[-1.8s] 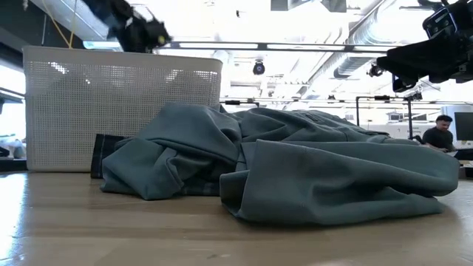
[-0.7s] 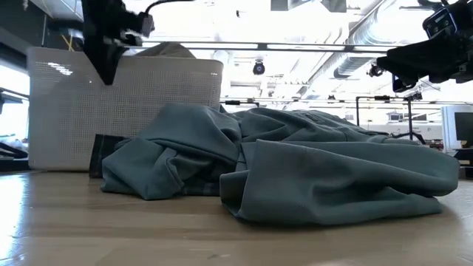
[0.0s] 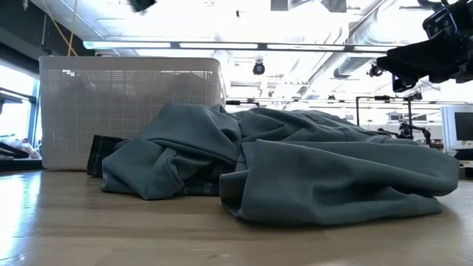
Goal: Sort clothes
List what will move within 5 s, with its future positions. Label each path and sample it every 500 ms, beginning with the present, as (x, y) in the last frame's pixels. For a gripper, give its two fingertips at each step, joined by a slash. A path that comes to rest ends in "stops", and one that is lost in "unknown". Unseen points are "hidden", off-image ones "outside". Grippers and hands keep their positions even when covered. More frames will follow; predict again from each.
grey-green garment: (281, 164) (281, 164) (281, 164) (274, 165) (267, 116) (220, 101) (162, 98) (105, 95) (104, 101) stops
left gripper: (136, 11)/(142, 10) (247, 25)/(252, 19) (281, 93)/(292, 87) (264, 140)/(273, 138) outside outside outside (143, 48)/(152, 48) (140, 85)/(156, 85) outside (150, 7)/(155, 6)

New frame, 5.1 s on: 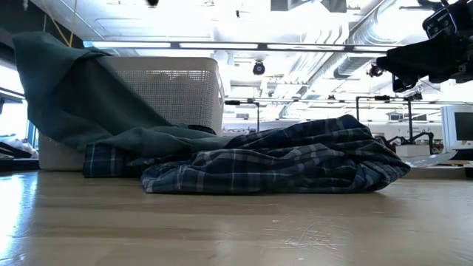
white perforated basket: (130, 113) (130, 113) (130, 113) (130, 113) (130, 113) (128, 113) (124, 112) (124, 112) (124, 112) (123, 112) (120, 112)
grey-green garment: (103, 102) (103, 103) (112, 85) (121, 66) (122, 59) (106, 73) (102, 74) hidden hidden hidden hidden
left gripper: (150, 7)/(155, 6) (144, 136)/(161, 128) outside outside outside (141, 92)/(149, 92) (147, 77)/(158, 75) (156, 86)/(165, 85) (164, 96)/(172, 94) (171, 93)/(180, 92) (206, 58)/(216, 55)

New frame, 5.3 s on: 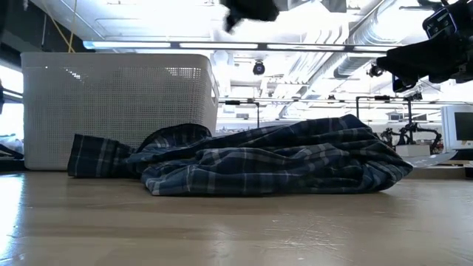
blue plaid shirt: (256, 160) (256, 160) (255, 123) (255, 87) (196, 49) (148, 22) (142, 41) (128, 59) (122, 64) stops
left gripper: (268, 22)/(276, 16) (293, 126)/(319, 119) outside outside outside outside outside (150, 56)/(157, 56) (137, 74)/(147, 74) (132, 66)/(145, 64) (145, 45)/(157, 40)

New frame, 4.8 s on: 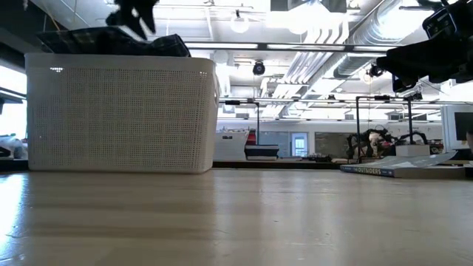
blue plaid shirt: (122, 64) (122, 64) (124, 61) (126, 69) (135, 69) (140, 66) (140, 66) (140, 66) (143, 68) stops
left gripper: (146, 40)/(154, 33) (143, 53)/(160, 50) (136, 47)/(147, 45) (131, 66)/(140, 64) (139, 64)/(153, 61) outside outside outside (154, 59)/(159, 50) (134, 69)/(138, 62) (120, 68)/(123, 62)

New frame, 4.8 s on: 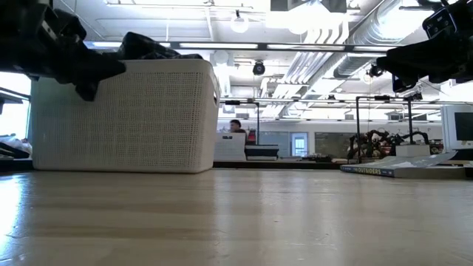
left gripper: (123, 72)/(126, 66) (115, 61)/(118, 56) (114, 61)/(117, 56) (112, 60)/(115, 55) stops

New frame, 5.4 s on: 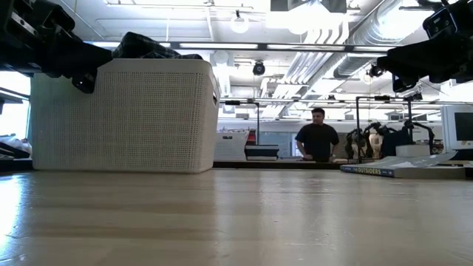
left gripper: (109, 59)/(112, 54) (109, 58)/(112, 52) (109, 57)/(112, 51) (109, 57)/(112, 51) (109, 57)/(112, 51) (108, 56)/(112, 50) (105, 53)/(108, 47) stops

